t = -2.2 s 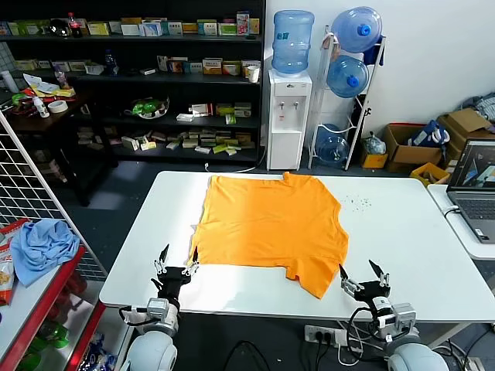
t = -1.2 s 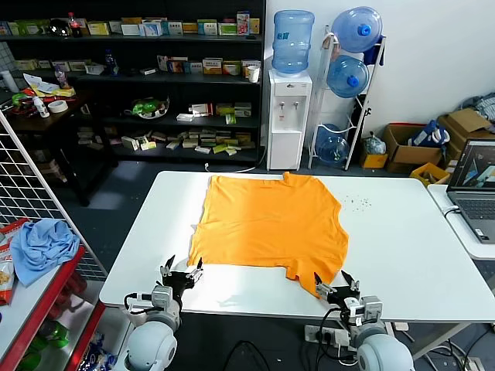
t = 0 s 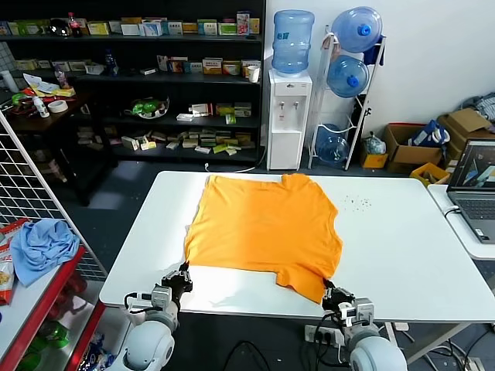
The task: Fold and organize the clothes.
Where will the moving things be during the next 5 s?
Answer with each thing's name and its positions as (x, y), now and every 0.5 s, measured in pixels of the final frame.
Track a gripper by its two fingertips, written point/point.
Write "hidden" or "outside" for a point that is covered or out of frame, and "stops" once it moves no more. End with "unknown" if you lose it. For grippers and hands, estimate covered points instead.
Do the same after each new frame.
orange T-shirt: (268, 230) (273, 241) (278, 247) (278, 240) (278, 235) (278, 235) (278, 238) (278, 241) (278, 246) (280, 255) (280, 256)
robot's left gripper: (187, 261)/(188, 261) (186, 265)/(188, 265) (185, 272)/(187, 272) (191, 256)/(193, 256) (195, 237)/(200, 238) (182, 238)/(203, 242) (176, 249)/(203, 252) (183, 253)/(194, 255) (186, 263)/(188, 263) (185, 276)/(191, 277) (177, 267)/(202, 271)
robot's right gripper: (329, 282)/(326, 282) (349, 297)/(347, 297) (354, 288)/(351, 289) (357, 255)/(355, 256) (351, 245)/(343, 247) (364, 259)/(340, 265) (366, 270)/(341, 275) (359, 278)/(351, 279) (362, 286)/(360, 286) (364, 296)/(358, 298) (374, 263)/(349, 269)

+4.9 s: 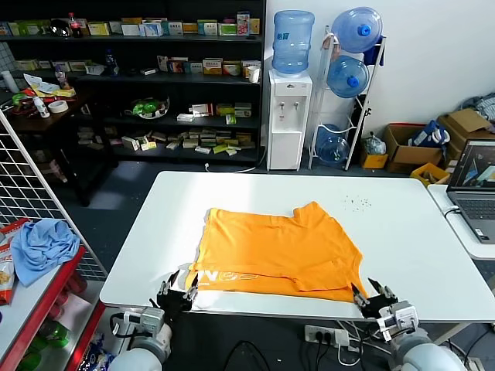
orange T-shirt: (280, 256) (280, 256) (280, 256) (280, 256) (279, 255) (278, 255) (277, 257) (276, 264) (275, 271) stops
robot's left gripper: (178, 274)/(199, 277) (185, 232)/(213, 237) (203, 209)/(227, 213) (202, 208)/(225, 213) (201, 211)/(218, 214) (207, 216)/(210, 216) (201, 214)/(202, 214) (193, 233)/(195, 233) (189, 254)/(197, 256) (180, 260)/(204, 263) (183, 265)/(206, 266)
robot's right gripper: (372, 272)/(351, 278) (371, 232)/(343, 236) (365, 215)/(340, 218) (351, 215)/(328, 218) (336, 221)/(324, 222) (332, 221)/(330, 222) (338, 221)/(336, 221) (348, 252)/(345, 252) (355, 271)/(345, 274) (363, 269)/(336, 277) (362, 270)/(333, 278)

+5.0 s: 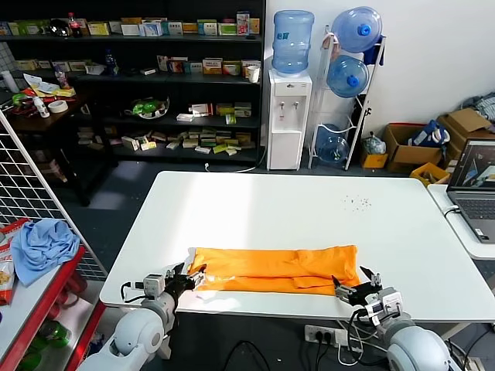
orange T-shirt: (275, 271) (253, 267) (232, 263) (210, 260) (225, 260) (240, 262) (247, 265) stops
robot's left gripper: (183, 265)/(206, 266) (194, 267)/(201, 267) (179, 257)/(181, 257) (131, 240)/(134, 240) (174, 236)/(177, 236) (236, 246)/(238, 246) (268, 251)/(279, 251) (232, 246)/(258, 243) (203, 250)/(229, 253) (200, 253)/(224, 257) (207, 257)/(224, 260)
robot's right gripper: (362, 270)/(333, 278) (360, 270)/(332, 278) (358, 268)/(330, 277) (366, 257)/(336, 264) (377, 245)/(346, 250) (380, 244)/(348, 248) (375, 244)/(344, 248) (373, 245)/(342, 250) stops

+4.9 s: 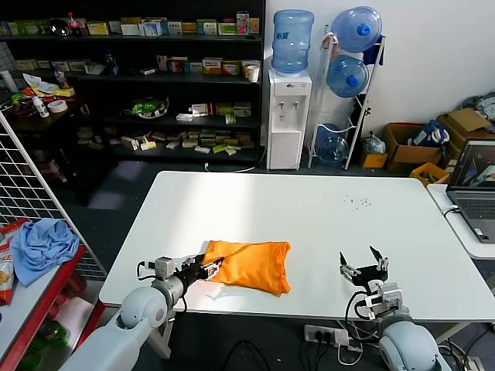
orange T-shirt: (247, 265) (231, 264) (214, 262) (153, 248) (90, 231) (105, 235) (136, 238) (171, 241) (223, 244) (251, 245) (256, 247)
robot's left gripper: (205, 255)/(224, 259) (214, 256)/(220, 257) (195, 255)/(197, 255) (126, 239)/(128, 239) (61, 214)/(64, 215) (80, 216)/(83, 217) (139, 226)/(142, 226) (193, 234)/(196, 234) (257, 242)/(260, 242) (283, 231)/(297, 231) (237, 227)/(265, 229)
robot's right gripper: (372, 249)/(342, 254) (371, 248)/(341, 253) (366, 245)/(336, 251) (362, 241)/(332, 246) (361, 238)/(332, 244) (361, 243)/(331, 249) (362, 246)/(331, 252) (367, 246)/(336, 252) (380, 249)/(348, 255) stops

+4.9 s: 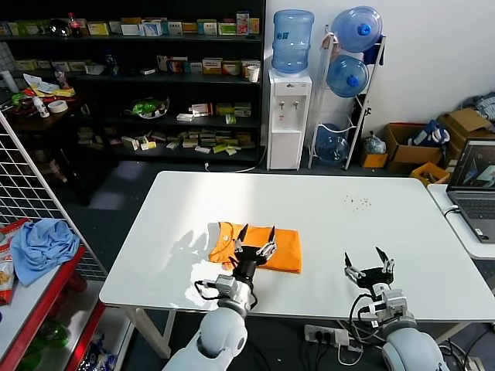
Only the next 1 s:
robot's left gripper: (252, 224)/(278, 227) (193, 234)/(221, 239) (176, 234)/(206, 242)
robot's right gripper: (379, 249)/(347, 255) (377, 245)/(346, 249) (380, 239)/(348, 242)

